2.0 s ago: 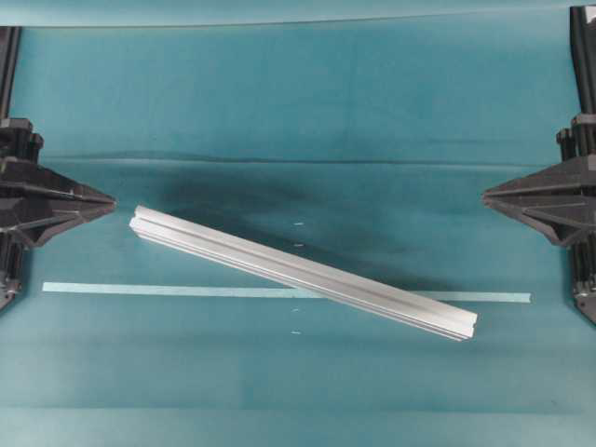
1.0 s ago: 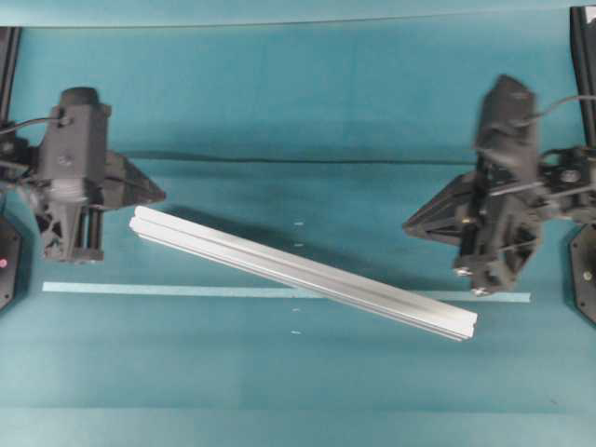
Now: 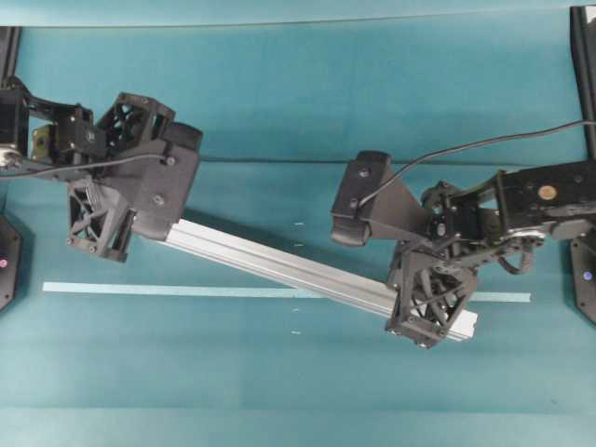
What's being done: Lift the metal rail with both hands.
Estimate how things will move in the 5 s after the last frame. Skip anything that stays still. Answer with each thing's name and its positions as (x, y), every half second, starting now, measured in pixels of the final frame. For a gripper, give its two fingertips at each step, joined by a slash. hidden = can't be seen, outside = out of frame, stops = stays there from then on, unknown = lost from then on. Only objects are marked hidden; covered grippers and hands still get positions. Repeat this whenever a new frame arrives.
robot's left gripper: (188, 206)/(188, 207) (197, 179)/(175, 244) (196, 190)/(174, 252) (208, 201)/(187, 260) (210, 215)/(190, 272) (213, 215)/(194, 271) (213, 220)/(195, 274) (210, 216)/(193, 270) (208, 215)/(192, 268) (203, 229)/(196, 251) (203, 229)/(195, 251)
robot's right gripper: (387, 296)/(390, 282) (387, 315)/(406, 253) (390, 323)/(409, 261) (392, 334)/(410, 275) (392, 337)/(411, 280) (400, 328)/(418, 272) (390, 327)/(408, 273) (391, 329)/(409, 275) (392, 331)/(409, 277) (392, 322)/(402, 293) (391, 322)/(399, 299)

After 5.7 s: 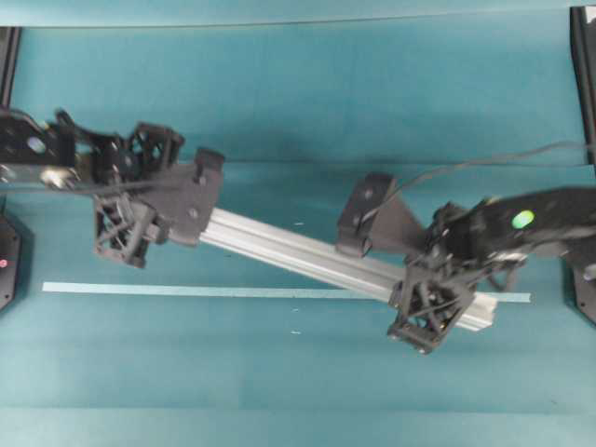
silver metal rail: (306, 257) (306, 228) (306, 195) (305, 161) (302, 152) (298, 166) (296, 189) (298, 228) (297, 254) (297, 261) (297, 264)
robot's left gripper: (195, 206)/(186, 230) (180, 176)/(170, 204) (173, 144)/(165, 176) (143, 146)/(137, 182) (128, 129)/(122, 167) (128, 131)/(122, 169) (155, 184)/(150, 214) (168, 218)/(163, 244) (171, 240)/(166, 263) (183, 250)/(179, 271) (189, 256)/(185, 276)
robot's right gripper: (393, 310)/(402, 284) (403, 290)/(413, 262) (429, 252)/(437, 220) (467, 199)/(473, 162) (475, 173)/(480, 133) (467, 176)/(472, 136) (434, 229)/(438, 196) (409, 252)/(411, 224) (398, 278)/(399, 253) (397, 283)/(396, 259) (397, 287)/(396, 263)

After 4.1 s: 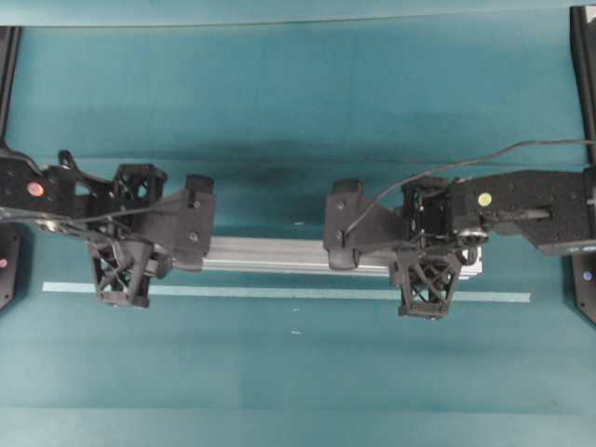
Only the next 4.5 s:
silver metal rail: (297, 256) (297, 262) (297, 265) (297, 268) stops
robot's left gripper: (174, 242)/(169, 265) (185, 252)/(181, 272) (190, 256)/(186, 277) (191, 261)/(187, 281) (194, 262)/(190, 283) (197, 263)/(193, 283) (201, 255)/(193, 291) (204, 241)/(192, 300) (190, 183)/(185, 251) (163, 163)/(160, 236)
robot's right gripper: (399, 280)/(399, 254) (398, 284)/(397, 260) (398, 288)/(396, 264) (397, 290)/(396, 266) (398, 290)/(396, 266) (394, 291)/(393, 267) (390, 302)/(388, 261) (382, 303)/(383, 245) (364, 234)/(375, 173) (394, 204)/(404, 136)

